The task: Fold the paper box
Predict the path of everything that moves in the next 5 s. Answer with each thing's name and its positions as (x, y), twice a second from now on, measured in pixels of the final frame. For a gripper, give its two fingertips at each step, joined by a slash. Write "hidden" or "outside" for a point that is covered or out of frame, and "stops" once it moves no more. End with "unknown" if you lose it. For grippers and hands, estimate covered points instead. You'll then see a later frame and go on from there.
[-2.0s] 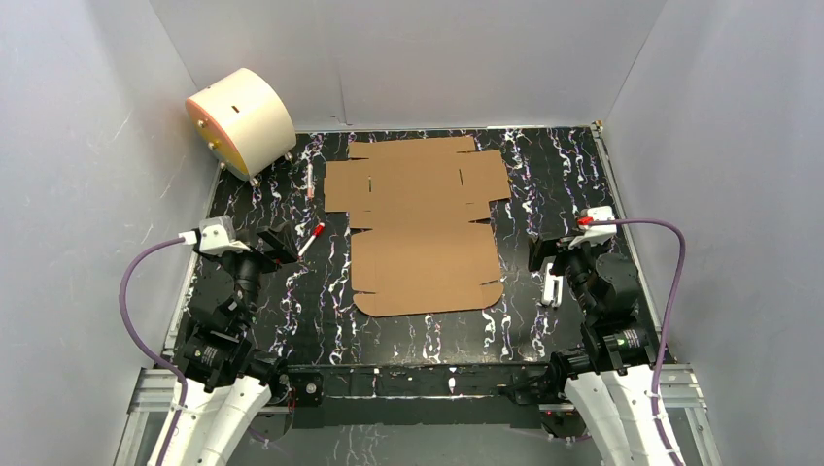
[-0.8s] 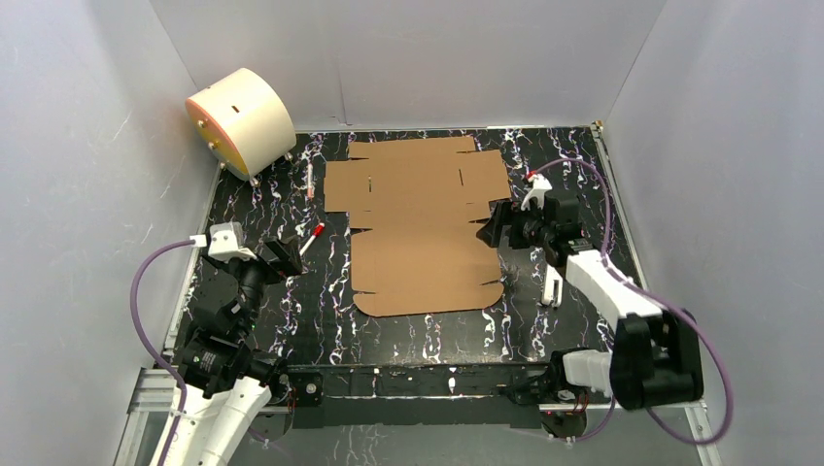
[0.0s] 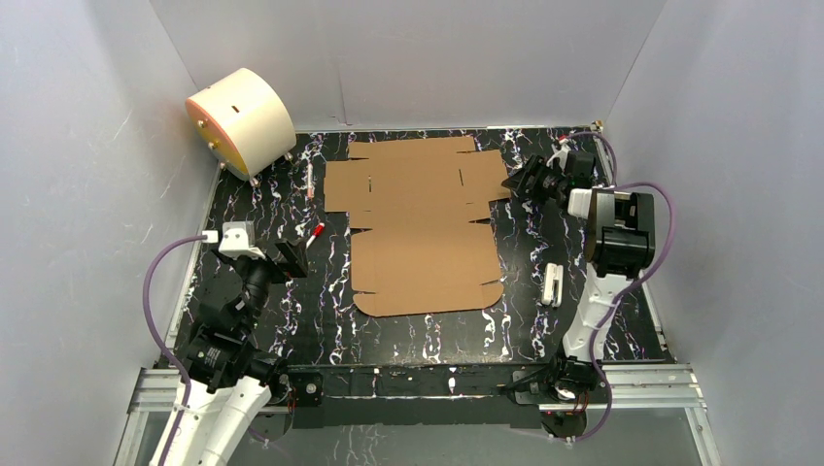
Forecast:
brown cardboard box blank: (421, 225) (421, 225) (418, 227) (421, 253) (421, 290) (420, 301) stops
white marker with red cap: (310, 239) (310, 239) (310, 239) (306, 245) (298, 255) stops
robot's left gripper: (263, 238)/(304, 236) (265, 238)/(306, 237) (267, 238)/(308, 237) (267, 238)/(308, 237) (279, 236)/(318, 232) (304, 222)/(341, 217) (321, 206)/(352, 196) (337, 207)/(360, 199) (348, 205)/(357, 202) (354, 200)/(362, 198) (375, 202)/(386, 200)
robot's right gripper: (503, 182)/(517, 190) (500, 175)/(508, 180) (501, 182)/(501, 182) (506, 194)/(506, 194) (508, 234)/(508, 234) (512, 244)/(519, 249) (494, 227)/(512, 231) (453, 219)/(473, 220) (443, 221)/(463, 221) stops

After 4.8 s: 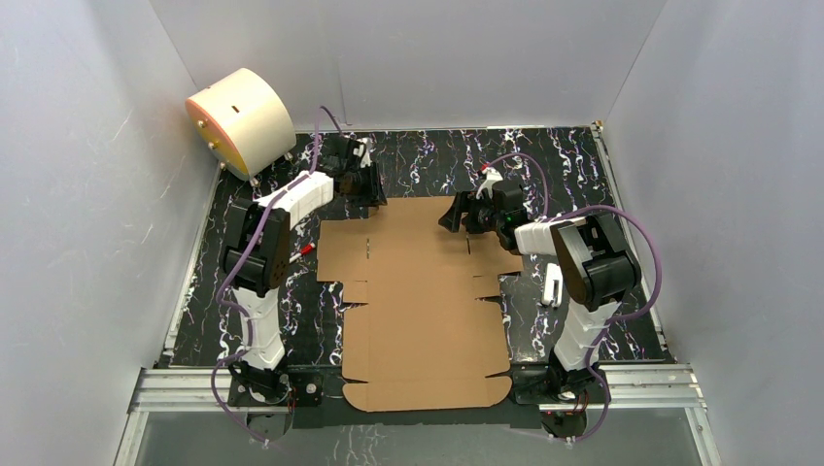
robot's left gripper: (374, 204)/(384, 202) (365, 200)/(381, 199) (352, 190)/(379, 187) (377, 200)/(400, 194) (384, 204)/(406, 198) (384, 210)/(405, 203) (384, 210)/(405, 202) (384, 210)/(405, 202) (385, 210)/(406, 202) (385, 210)/(406, 202) (367, 204)/(393, 196)
robot's right gripper: (440, 220)/(461, 220) (440, 221)/(462, 221) (454, 201)/(480, 201) (469, 194)/(494, 198) (466, 194)/(490, 198) (464, 199)/(486, 203) (463, 198)/(482, 203) (458, 191)/(473, 195) (437, 198)/(454, 200) (437, 199)/(455, 201) (447, 193)/(474, 192)

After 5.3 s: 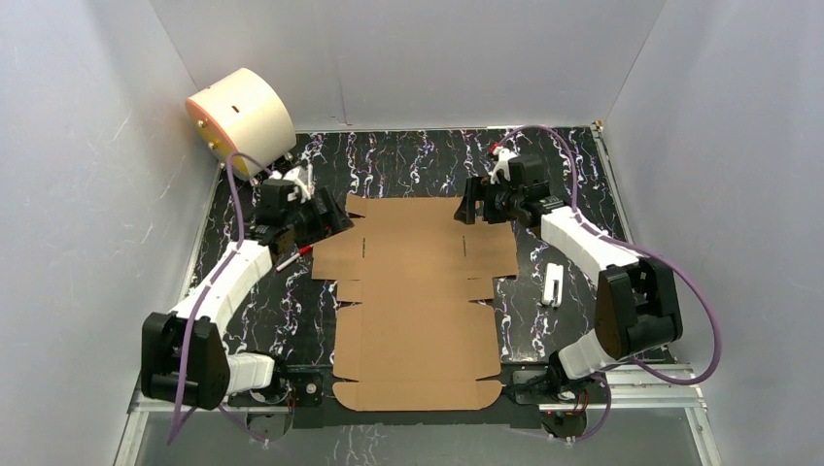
robot's left gripper: (326, 235)/(353, 223) (322, 274)/(348, 260) (324, 282)/(348, 267) (337, 290)/(353, 279) (352, 284)/(361, 280) (366, 282)/(379, 279) (371, 285)/(387, 282) (358, 259)/(384, 256) (374, 265)/(399, 262) (385, 273)/(410, 270) (387, 275)/(411, 272)
robot's right gripper: (456, 215)/(483, 213) (438, 249)/(462, 245) (425, 260)/(448, 255) (424, 271)/(445, 266) (421, 269)/(442, 263) (420, 269)/(442, 263) (420, 268)/(441, 263) (425, 260)/(452, 252) (456, 262)/(488, 257) (484, 281)/(510, 283) (481, 279)/(497, 282)

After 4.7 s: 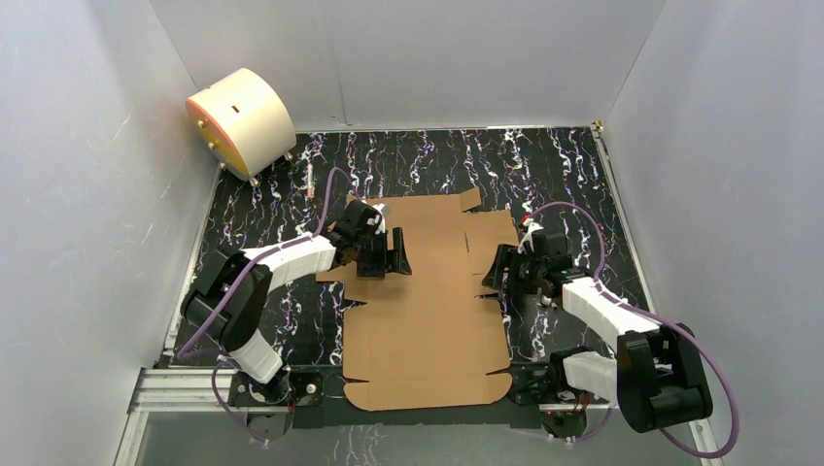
robot's left gripper: (385, 275)/(410, 272) (388, 275)/(412, 271) (391, 273)/(415, 269) (392, 274)/(415, 269) (392, 273)/(416, 269) (371, 255)/(397, 250) (323, 239)/(348, 225) (316, 250)/(339, 235) (322, 258)/(342, 245) (329, 251)/(336, 246) (342, 246)/(355, 240)
robot's right gripper: (484, 281)/(505, 284) (484, 279)/(496, 281) (477, 278)/(487, 280) (458, 282)/(472, 282) (455, 280)/(471, 280) (455, 253)/(476, 250) (443, 251)/(471, 247) (437, 252)/(464, 248) (435, 252)/(462, 248) stops

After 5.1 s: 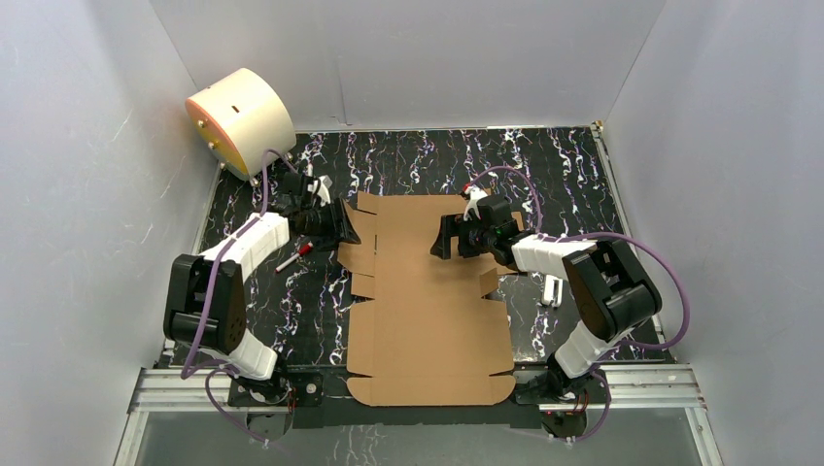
robot's left gripper: (345, 247)/(359, 241) (359, 242)/(378, 236) (380, 244)/(401, 239) (383, 247)/(406, 244) (350, 224)/(381, 222) (354, 217)/(386, 215) (378, 234)/(406, 230) (385, 245)/(412, 240) stops
robot's right gripper: (432, 250)/(457, 246) (431, 250)/(457, 246) (431, 249)/(456, 245) (431, 249)/(456, 245) (437, 236)/(464, 231) (486, 216)/(517, 216) (507, 233)/(534, 241) (507, 238)/(526, 245) (502, 236)/(514, 241) (497, 230)/(510, 235) (471, 231)/(485, 234)

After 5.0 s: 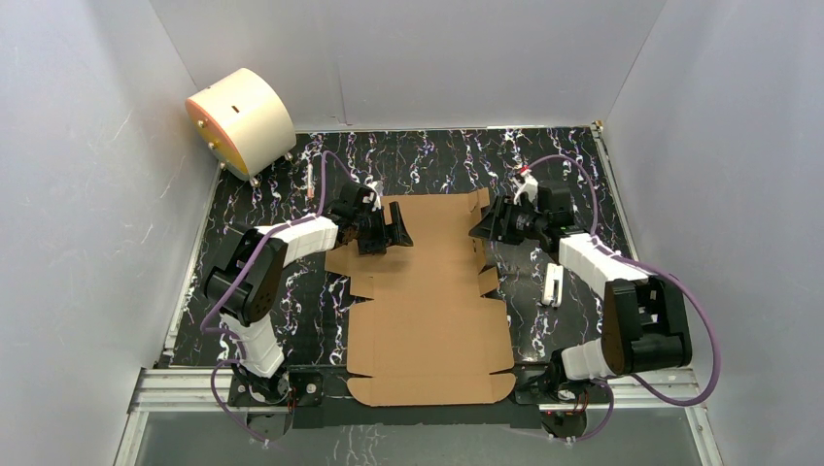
brown cardboard box blank: (426, 299) (426, 299) (426, 299) (426, 299) (426, 299) (426, 299) (426, 299) (427, 301) (423, 293) (418, 282) (417, 285)
robot's left gripper: (387, 250)/(412, 244) (387, 250)/(412, 244) (388, 251)/(413, 244) (384, 249)/(409, 242) (346, 209)/(372, 198) (345, 194)/(365, 186) (358, 198)/(368, 194) (364, 201)/(365, 200) (365, 188)/(366, 188) (366, 172)/(367, 172) (369, 174)/(370, 175)
robot's right gripper: (470, 231)/(484, 233) (448, 236)/(463, 237) (448, 240)/(465, 240) (453, 234)/(473, 232) (463, 220)/(491, 215) (463, 223)/(492, 217) (457, 224)/(485, 218) (448, 213)/(473, 205) (439, 194)/(459, 178) (438, 178)/(452, 160) (438, 189)/(444, 178)

